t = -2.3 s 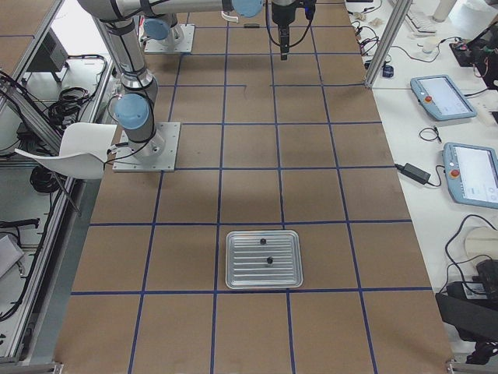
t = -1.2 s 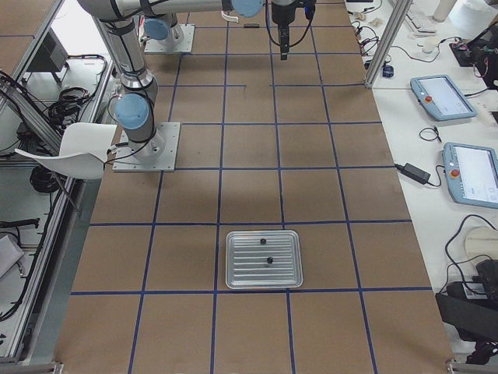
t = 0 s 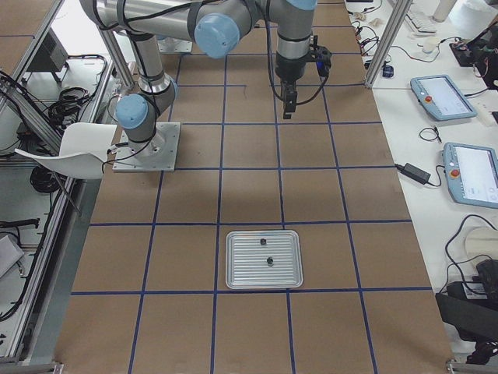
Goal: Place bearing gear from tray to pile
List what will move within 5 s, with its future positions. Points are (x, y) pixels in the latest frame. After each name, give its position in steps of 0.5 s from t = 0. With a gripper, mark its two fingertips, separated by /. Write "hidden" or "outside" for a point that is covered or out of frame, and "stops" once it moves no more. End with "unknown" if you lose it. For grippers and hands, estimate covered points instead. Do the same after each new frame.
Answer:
small black bearing gear: (263, 242) (263, 242) (263, 242) hidden hidden hidden hidden hidden hidden hidden (298, 123)
robot's right gripper: (285, 98)/(288, 118) (269, 150)/(277, 176) (252, 193)/(270, 216) (246, 225)/(266, 242) (252, 229)/(269, 243) (257, 237)/(273, 249) (260, 237)/(272, 246) (263, 239)/(269, 243) (269, 232)/(274, 235) (288, 177)/(293, 181) (298, 118)/(302, 122)

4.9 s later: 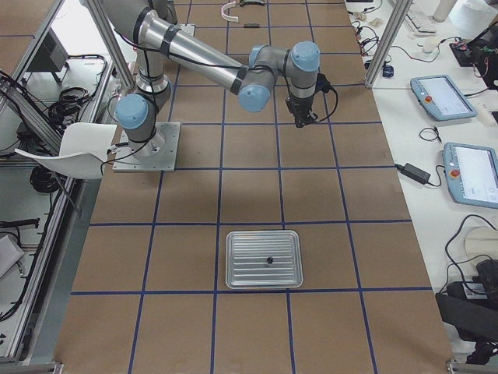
small black bearing gear: (299, 125) (295, 107) (291, 89) hidden hidden hidden hidden hidden (279, 83) stops
robot's left gripper: outside outside outside outside outside outside (267, 12)/(266, 21) (270, 62)/(271, 72) (276, 69)/(277, 81) (281, 73)/(281, 85) (279, 80)/(279, 84)
robot's right gripper: (298, 123)/(302, 127) (297, 94)/(300, 98) (294, 81)/(296, 85) (283, 77)/(284, 80) (284, 78)/(287, 87) (295, 87)/(301, 102) (305, 122)/(310, 139) (295, 161)/(307, 179) (275, 208)/(289, 227) (269, 240)/(282, 261) (265, 248)/(276, 268)

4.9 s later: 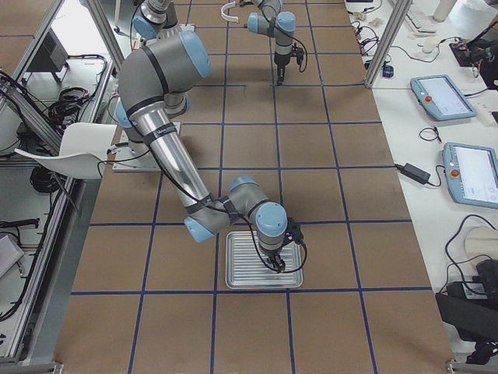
small black bearing gear: (269, 260) (269, 260) (269, 260) (269, 260) (278, 236) (280, 185) (275, 121) (271, 83) (270, 82) stops
robot's left gripper: (279, 79)/(280, 84) (281, 75)/(281, 78) (287, 37)/(286, 40) (278, 7)/(277, 9) (263, 4)/(262, 6) (250, 9)/(250, 10) (252, 9)/(252, 12) outside/(263, 5) (275, 3)/(275, 8) (282, 9)/(282, 16) (287, 17)/(287, 25)
robot's right gripper: (265, 248)/(276, 268) (265, 249)/(275, 268) (266, 252)/(274, 268) (268, 258)/(271, 263) (273, 240)/(275, 246) (281, 158)/(283, 164) (276, 110)/(276, 115) (272, 77)/(271, 81) (269, 66)/(270, 69) (269, 76)/(270, 79) (268, 71)/(271, 81)

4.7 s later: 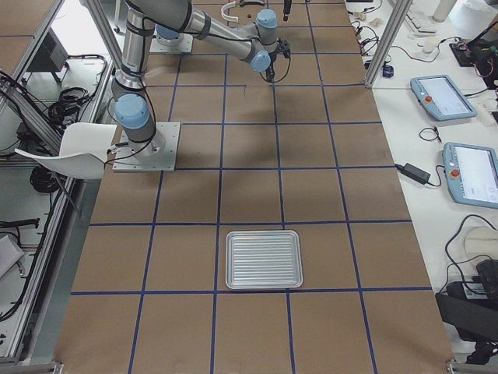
robot's left gripper: (284, 12)/(285, 19) (287, 20)/(288, 28) (282, 33)/(284, 43) (271, 56)/(274, 68) (261, 69)/(265, 81) (265, 73)/(268, 85) (267, 77)/(269, 85) (269, 78)/(270, 82) (277, 53)/(278, 56) (274, 25)/(273, 27) (260, 14)/(259, 16)
robot's right gripper: (268, 77)/(270, 81) (271, 65)/(275, 77) (280, 43)/(282, 57) (270, 39)/(271, 54) (274, 44)/(276, 59) stops

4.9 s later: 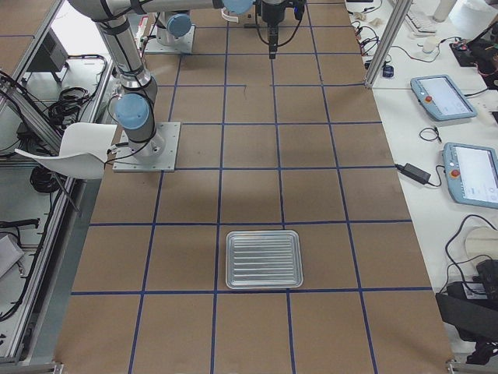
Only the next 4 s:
robot's left gripper: (261, 14)/(260, 16) (253, 14)/(252, 17) (251, 15)/(250, 18) (253, 11)/(251, 17) (267, 1)/(263, 9) outside/(273, 8) outside outside outside

